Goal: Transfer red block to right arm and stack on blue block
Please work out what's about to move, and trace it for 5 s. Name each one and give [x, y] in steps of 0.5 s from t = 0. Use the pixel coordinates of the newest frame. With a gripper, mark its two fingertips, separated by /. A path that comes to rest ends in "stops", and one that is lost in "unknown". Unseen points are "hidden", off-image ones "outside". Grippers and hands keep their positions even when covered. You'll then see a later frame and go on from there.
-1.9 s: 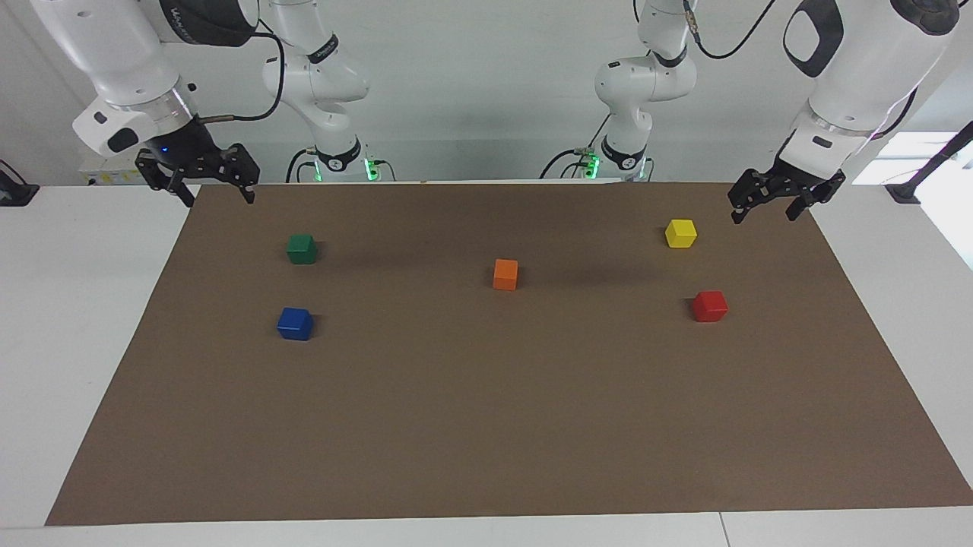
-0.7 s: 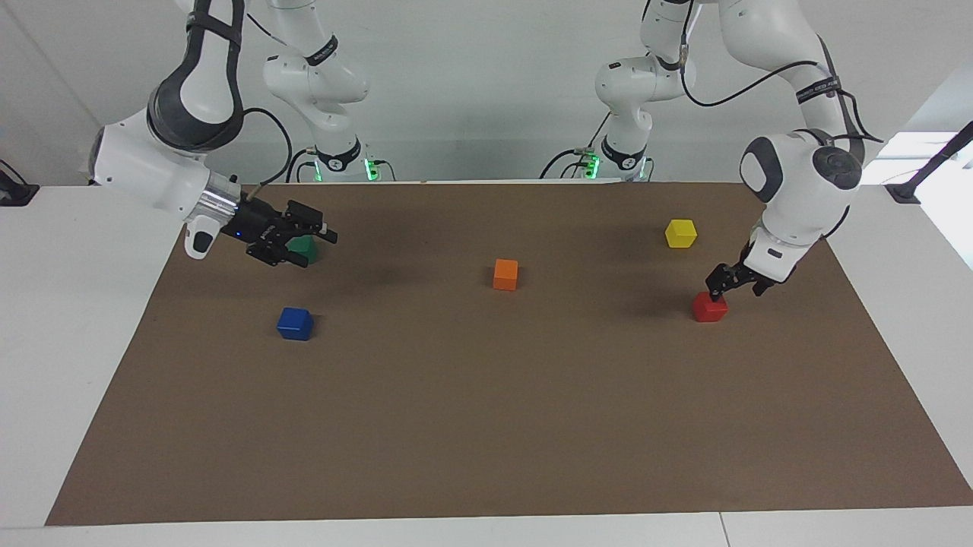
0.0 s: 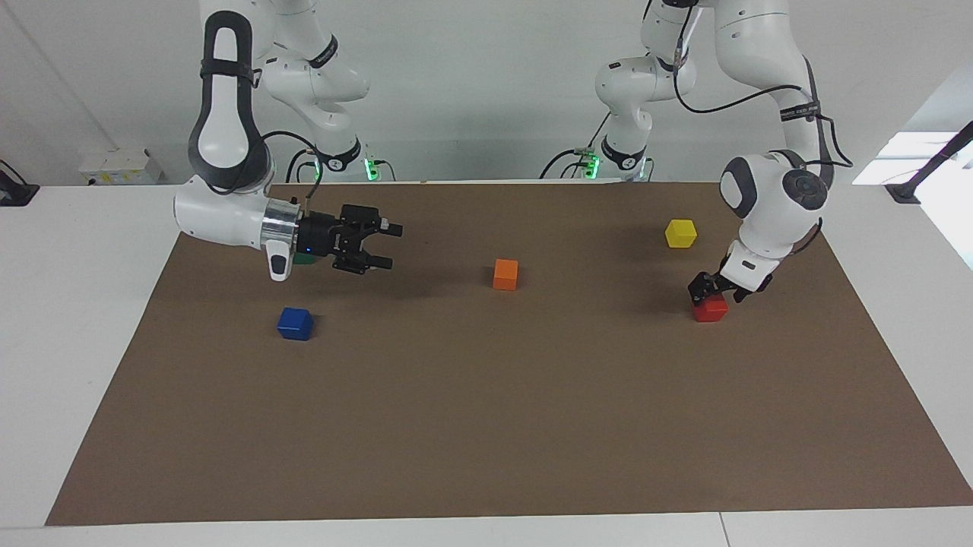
red block: [710, 307] [710, 304] [709, 272] [640, 210] [560, 178] [517, 182] [509, 191] [515, 196] [524, 201] [518, 210] [474, 223]
robot's left gripper: [698, 305]/[737, 300] [696, 310]/[727, 306] [704, 289]/[722, 281] [647, 206]/[654, 191] [549, 190]/[548, 168] [508, 198]/[502, 176] [513, 206]/[503, 184] [518, 210]/[508, 188] [557, 224]/[537, 187] [693, 245]/[677, 214] [735, 258]/[752, 233]
robot's right gripper: [392, 263]/[402, 233] [431, 258]/[423, 229] [466, 236]/[446, 209] [483, 223]/[451, 204] [508, 221]/[474, 204] [529, 214]/[493, 194] [533, 213]/[502, 194] [531, 209]/[509, 196] [539, 209]/[518, 196] [534, 217]/[523, 200] [474, 234]/[477, 213]

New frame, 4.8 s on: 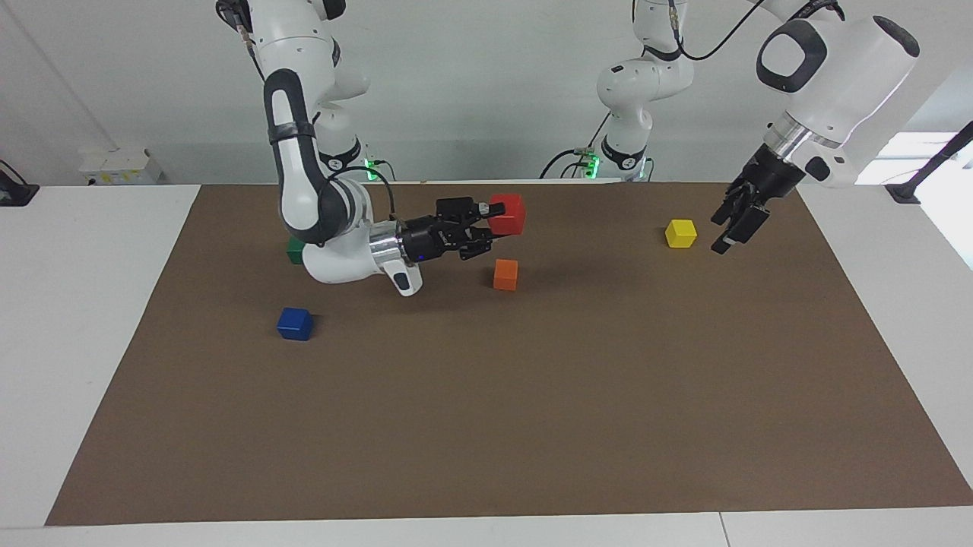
red block: [506, 214] [441, 226] [377, 241] [323, 265] [288, 290] [283, 304] [277, 301] [279, 305] [283, 310] stops
robot's left gripper: [720, 250]/[719, 223] [744, 258]/[775, 239] [740, 251]/[784, 239] [736, 244]/[780, 233] [732, 244]/[776, 232] [732, 243]/[776, 232] stops
robot's right gripper: [512, 227]/[505, 208] [434, 231]/[444, 210] [368, 252]/[388, 236] [305, 264]/[331, 257] [281, 298]/[307, 294] [270, 312]/[297, 310] [267, 302]/[292, 300] [269, 313]/[294, 310] [272, 315]/[297, 312] [272, 327]/[306, 323] [264, 322]/[306, 318]

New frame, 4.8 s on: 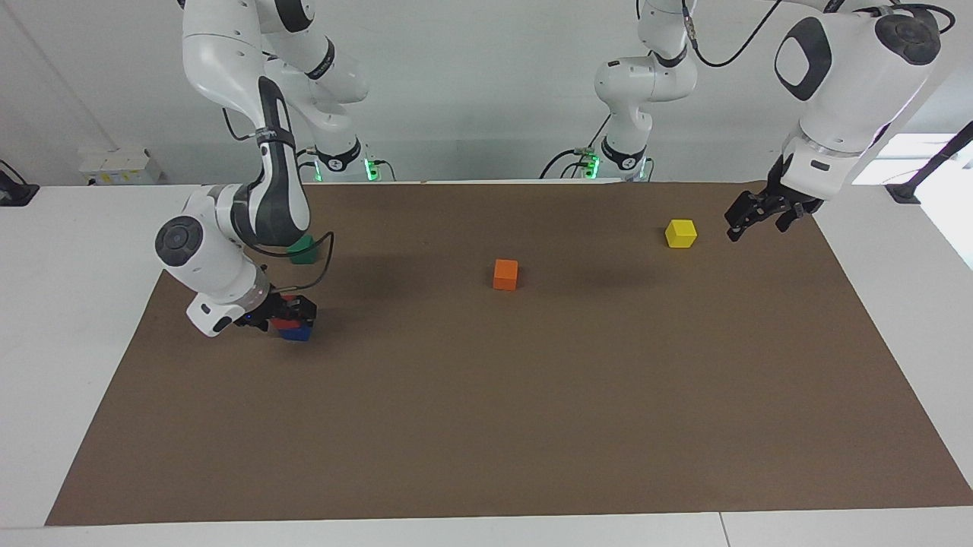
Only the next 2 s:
robot's right gripper: [267, 327]/[309, 323] [248, 305]/[294, 300] [208, 261]/[264, 252] [201, 212]/[256, 203] [196, 200]/[252, 193]

